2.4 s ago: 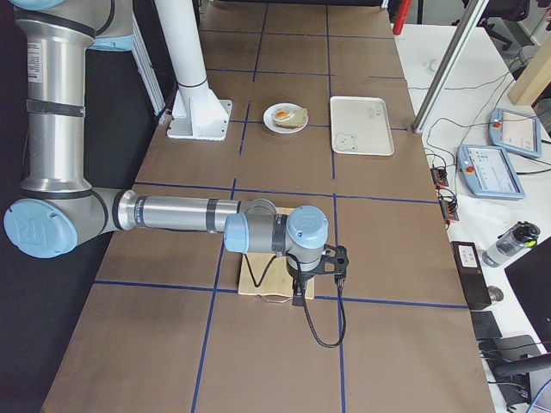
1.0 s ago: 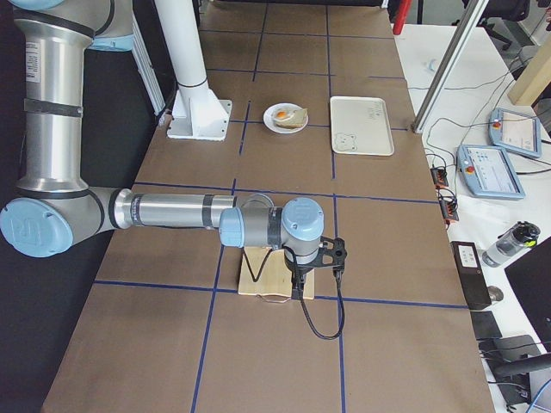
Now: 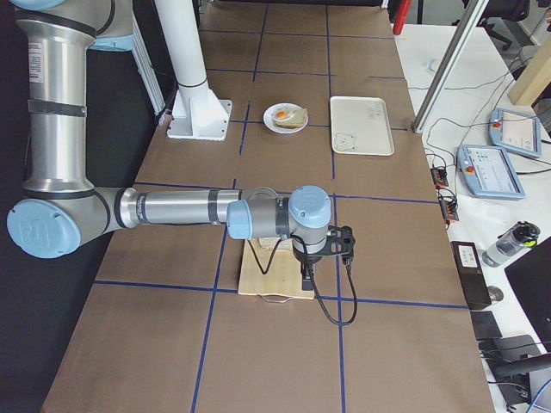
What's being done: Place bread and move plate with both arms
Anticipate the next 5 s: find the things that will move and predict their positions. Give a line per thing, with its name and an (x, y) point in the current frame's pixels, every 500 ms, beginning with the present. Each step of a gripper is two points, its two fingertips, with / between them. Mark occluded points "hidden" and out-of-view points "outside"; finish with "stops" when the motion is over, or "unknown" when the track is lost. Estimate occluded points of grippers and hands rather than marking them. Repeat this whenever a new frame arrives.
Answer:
plain bread slice: (279, 240) (279, 240) (279, 240) (279, 240) (279, 240) (279, 240) (279, 240) (279, 240) (284, 236) (288, 233) (293, 229)
robot's right gripper: (310, 252)/(310, 282) (308, 239)/(307, 268) (298, 228)/(295, 253) (288, 232)/(284, 256) (285, 240)/(281, 262) (284, 248)/(282, 257) (284, 247)/(282, 256) (283, 247)/(282, 255) (282, 251)/(282, 252) (285, 248)/(284, 249) (300, 226)/(300, 227)

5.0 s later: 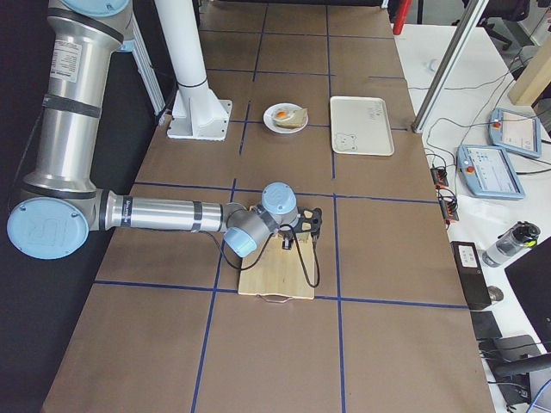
plain bread slice: (293, 230) (320, 172) (321, 138) (307, 118) (293, 101) (290, 108) (288, 113) stops
robot's left gripper: outside outside outside outside outside outside outside outside (312, 4)/(311, 9) (311, 23)/(312, 24) (312, 38)/(314, 37)
robot's right gripper: (299, 227)/(299, 227) (324, 178)/(324, 178) (321, 120)/(321, 120) (300, 101)/(300, 102) (287, 105)/(287, 106) (287, 115)/(286, 115) (290, 115)/(289, 120) (303, 109)/(300, 126) (315, 117)/(313, 134) (319, 137)/(322, 153) (316, 163)/(324, 180)

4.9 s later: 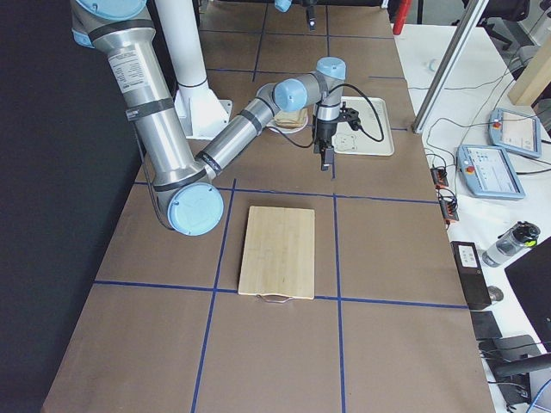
plain bread slice: (288, 113) (288, 113) (288, 113) (288, 113) (288, 113) (288, 113) (288, 113) (288, 113) (288, 113) (293, 110) (303, 105)
white plate with egg toast: (286, 118) (286, 118) (286, 118) (286, 118) (286, 118) (286, 118) (286, 118) (286, 118) (286, 118) (291, 116) (302, 110)
robot's left gripper: (312, 32)/(314, 31) (307, 54)/(311, 50) (298, 75)/(303, 68) (290, 91)/(293, 88) (287, 100)/(290, 97) (282, 107)/(285, 105) (282, 109)/(285, 107) (279, 111)/(281, 110) (279, 111)/(280, 111) (281, 107)/(282, 107) (286, 102)/(286, 101)
robot's right gripper: (317, 153)/(324, 169) (309, 186)/(318, 207) (319, 186)/(327, 210) (311, 209)/(317, 234) (300, 228)/(304, 255) (297, 230)/(300, 258) (299, 230)/(301, 258) (300, 230)/(303, 259) (300, 230)/(303, 259) (299, 232)/(301, 260) (296, 234)/(298, 263)

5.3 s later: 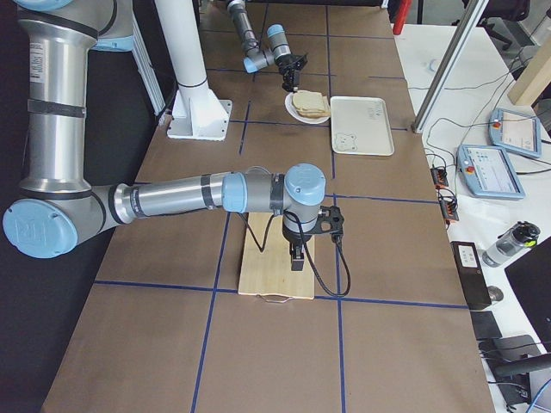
plain bread slice: (309, 102) (328, 105) (347, 108) (362, 111) stops
white plate with egg toast: (307, 107) (326, 110) (345, 113) (361, 116) stops
robot's left gripper: (296, 98)/(297, 98) (328, 99)/(329, 99) (345, 109)/(345, 109) (349, 111)/(350, 110) (346, 96)/(357, 92) (346, 55)/(355, 54) (338, 23)/(343, 29) (336, 3)/(336, 12) outside outside/(306, 1) outside
robot's right gripper: (294, 236)/(295, 266) (292, 238)/(293, 267) (292, 237)/(293, 267) (293, 236)/(294, 265) (293, 235)/(295, 265) (292, 237)/(293, 267) (282, 249)/(282, 279) (280, 259)/(279, 290) stops

